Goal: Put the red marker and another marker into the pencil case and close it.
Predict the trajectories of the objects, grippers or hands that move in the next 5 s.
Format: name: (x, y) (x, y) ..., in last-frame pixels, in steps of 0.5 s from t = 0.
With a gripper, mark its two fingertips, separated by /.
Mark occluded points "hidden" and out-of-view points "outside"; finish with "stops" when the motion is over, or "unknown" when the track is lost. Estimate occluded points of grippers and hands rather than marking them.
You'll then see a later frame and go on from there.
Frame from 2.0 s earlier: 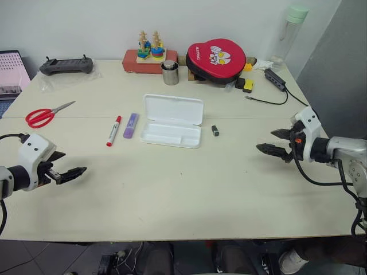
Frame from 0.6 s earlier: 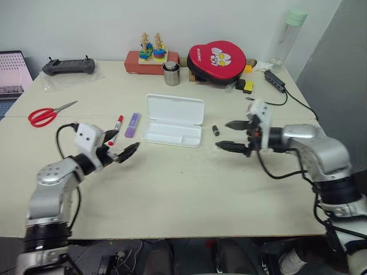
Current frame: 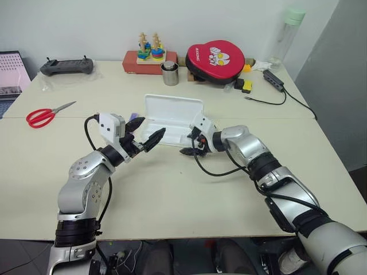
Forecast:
white plastic pencil case: (173, 121) (174, 127) (174, 134) (171, 143) stops
red and white marker: (115, 131) (115, 131) (115, 131) (115, 131) (115, 131) (110, 130) (143, 61) (174, 141) (174, 146) (175, 150) (175, 153)
left gripper: (166, 128)/(145, 117) (156, 130)/(134, 119) (145, 134)/(123, 123) (124, 133)/(99, 132) (122, 139)/(102, 139) (112, 137)/(104, 137) (142, 77)/(132, 72) (163, 144)/(162, 137) (151, 131)/(140, 126) (139, 119)/(119, 116) (139, 126)/(117, 124)
right gripper: (179, 151)/(187, 136) (182, 157)/(185, 149) (184, 163)/(185, 158) (177, 165)/(177, 149) (177, 106)/(189, 83) (177, 96)/(191, 73) (193, 106)/(201, 79) (210, 123)/(220, 96) (201, 105)/(213, 79) (191, 87)/(207, 63) (181, 82)/(197, 59)

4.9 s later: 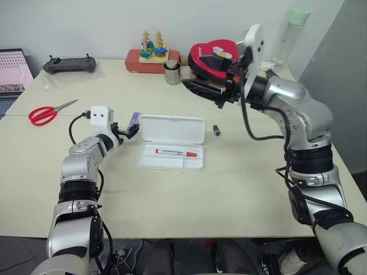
purple highlighter: (132, 125) (133, 125) (123, 110) (161, 128) (161, 155) (159, 159) stops
small black eraser-like piece: (215, 131) (215, 131) (215, 131) (215, 131) (215, 131) (215, 131) (215, 131) (215, 131) (215, 131) (211, 136) (200, 148)
left gripper: (139, 125)/(115, 123) (140, 129)/(123, 127) (129, 116)/(117, 116) (157, 135)/(153, 124) (155, 160)/(156, 148) (153, 164)/(154, 152) (160, 165)/(161, 145) (182, 147)/(177, 126) (207, 123)/(195, 103) (206, 121)/(193, 102) (179, 142)/(170, 119)
right gripper: (182, 81)/(198, 57) (178, 88)/(194, 65) (181, 92)/(195, 69) (202, 112)/(211, 85) (204, 129)/(213, 102) (204, 134)/(212, 105) (204, 132)/(215, 106) (208, 132)/(217, 114) (212, 133)/(219, 123) (209, 137)/(213, 133) (196, 149)/(198, 145)

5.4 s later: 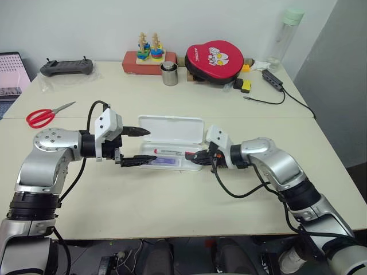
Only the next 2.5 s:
white plastic pencil case: (171, 143) (171, 143) (171, 143) (170, 150) (170, 155) (170, 156)
left gripper: (157, 158)/(151, 133) (152, 146)/(142, 124) (146, 130)/(131, 114) (141, 129)/(123, 112) (133, 129)/(114, 114) (125, 125)/(103, 115)
right gripper: (186, 159)/(186, 155) (188, 143)/(189, 140) (189, 122)/(192, 119) (183, 127)/(187, 123) (198, 130)/(201, 125) (217, 128)/(222, 120)

